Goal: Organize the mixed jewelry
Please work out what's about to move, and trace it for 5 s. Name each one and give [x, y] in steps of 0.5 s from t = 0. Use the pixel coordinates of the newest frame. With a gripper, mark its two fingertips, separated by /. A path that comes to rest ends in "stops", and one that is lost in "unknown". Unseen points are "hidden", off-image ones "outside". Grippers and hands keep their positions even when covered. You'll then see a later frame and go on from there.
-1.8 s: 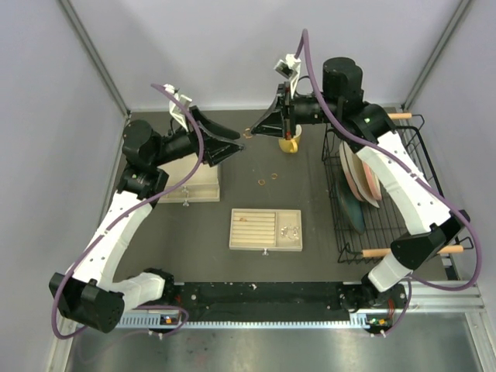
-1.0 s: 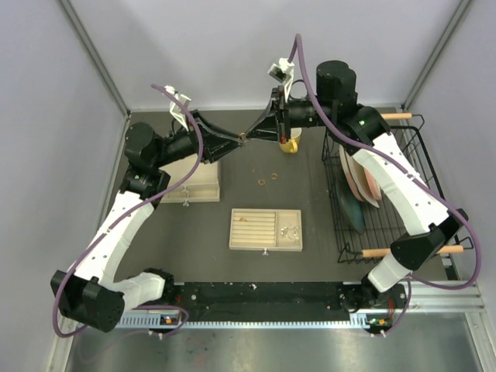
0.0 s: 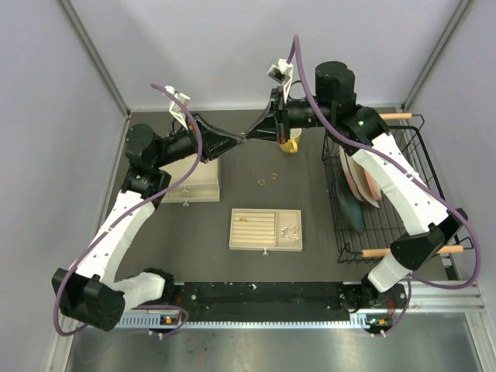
gold ring: [243, 137] [242, 139] [247, 160] [250, 174] hidden hidden hidden hidden hidden hidden [260, 221]
robot's left gripper: [243, 139]/[243, 139] [242, 141]/[242, 141] [239, 152]/[239, 152] [250, 192]/[250, 192] [252, 215]/[252, 215] [255, 217]/[255, 217] [257, 217]/[257, 217] [257, 218]/[257, 218] [259, 220]/[259, 220] [258, 215]/[258, 222] [259, 198]/[261, 208]
robot's right gripper: [244, 135]/[244, 135] [242, 139]/[243, 135] [260, 130]/[264, 121] [308, 124]/[317, 115] [341, 135]/[351, 129] [346, 140]/[356, 134] [348, 139]/[358, 134] [349, 141]/[358, 136] [349, 143]/[358, 138] stops

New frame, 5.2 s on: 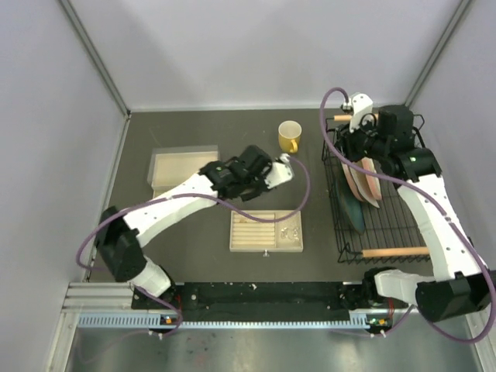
gold ring: hidden [274, 176] [274, 176] [274, 176] [274, 176] [274, 176] [274, 176] [274, 176] [274, 176] [274, 168] [270, 142]
black wire dish rack with plates: [387, 188] [387, 188] [384, 181] [383, 181] stops
robot's left gripper: [248, 181]/[252, 191] [217, 167]/[225, 177] [197, 167]/[210, 178] [195, 171]/[207, 181] [196, 173]/[208, 183] [196, 173]/[208, 183] [196, 173]/[208, 183] [195, 174]/[208, 184] [195, 174]/[207, 184] [196, 174]/[208, 183] [214, 163]/[224, 170]
robot's right gripper: [334, 147]/[343, 142] [291, 144]/[297, 138] [279, 168]/[284, 162] [275, 172]/[280, 166] [275, 176]/[278, 172] [273, 172]/[277, 168] [274, 175]/[278, 171] [274, 175]/[277, 172] [276, 174]/[276, 173] [277, 170]/[277, 170] [276, 135]/[276, 135]

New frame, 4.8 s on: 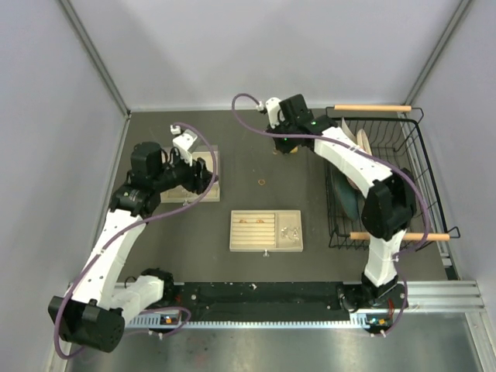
gold ring: [275, 151] [257, 123] [245, 132] [240, 136] [240, 136] [240, 137] hidden hidden hidden [244, 150] [248, 158]
robot's left gripper: [206, 168]/[217, 176] [226, 140]/[236, 143] [229, 129]/[239, 132] [234, 137]/[241, 138] [237, 138]/[242, 139] [239, 138]/[243, 139] [241, 137]/[242, 138] [241, 137]/[241, 137] [242, 139]/[242, 139] [246, 152]/[246, 152] [248, 159]/[248, 159]
robot's right gripper: [278, 148]/[278, 148] [260, 119]/[260, 119] [243, 135]/[243, 135] [245, 133]/[245, 133] [245, 132]/[245, 132] [244, 133]/[244, 133] [243, 134]/[243, 134] [243, 134]/[243, 134] [244, 135]/[244, 135] [250, 139]/[256, 132] [255, 156]/[260, 146]

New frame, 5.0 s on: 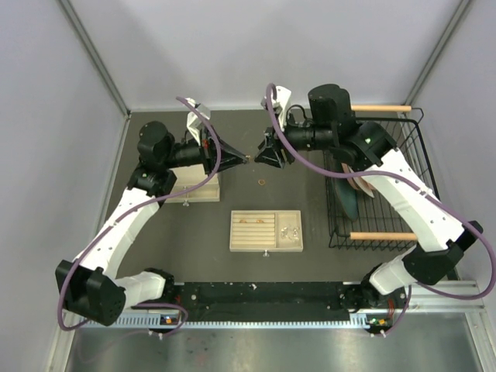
gold ring: [248, 158] [249, 160] [249, 160] [250, 159] [255, 174] [264, 200] hidden hidden hidden hidden hidden
robot's left gripper: [248, 159]/[248, 159] [248, 161]/[248, 161] [249, 163]/[249, 163] [249, 162]/[250, 167] [228, 152]/[236, 165] [178, 151]/[191, 156] [170, 155]/[183, 158] stops
robot's right gripper: [254, 157]/[259, 147] [251, 162]/[253, 155] [250, 162]/[251, 160] [251, 160]/[251, 160] [262, 165]/[262, 165] [267, 199]/[267, 199] [260, 221]/[260, 221] [255, 221]/[255, 221] stops

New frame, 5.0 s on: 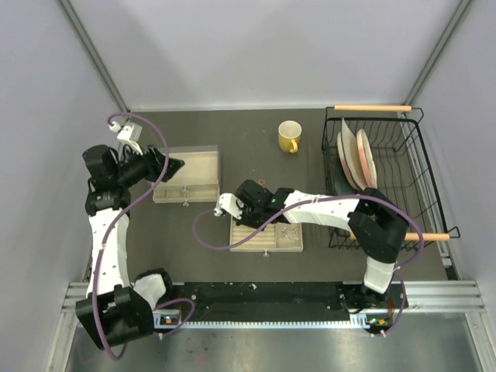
robot's right gripper: [251, 223]/[251, 223] [252, 225]/[252, 225] [252, 225]/[252, 222] [249, 208]/[251, 200] [255, 172]/[259, 165] [258, 183]/[261, 178] stops

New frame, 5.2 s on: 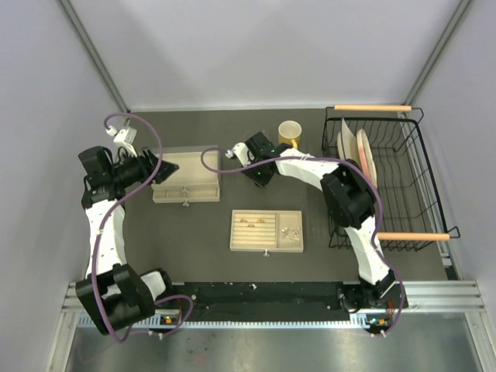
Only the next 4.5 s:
gold ring: hidden hidden hidden hidden [250, 192] [248, 210] stops
robot's left gripper: [167, 165]/[177, 165] [166, 165]/[176, 165] [166, 165]/[176, 165] [170, 158]/[177, 160] [215, 164]/[219, 183] [222, 173]/[225, 194] [242, 195]/[239, 215] [248, 195]/[247, 209] [250, 201]/[249, 209] [249, 206]/[248, 210]
robot's right gripper: [259, 185]/[261, 182] [259, 185]/[260, 183] [263, 187]/[263, 187] [262, 178]/[262, 178] [250, 195]/[250, 195] [248, 211]/[248, 211] stops

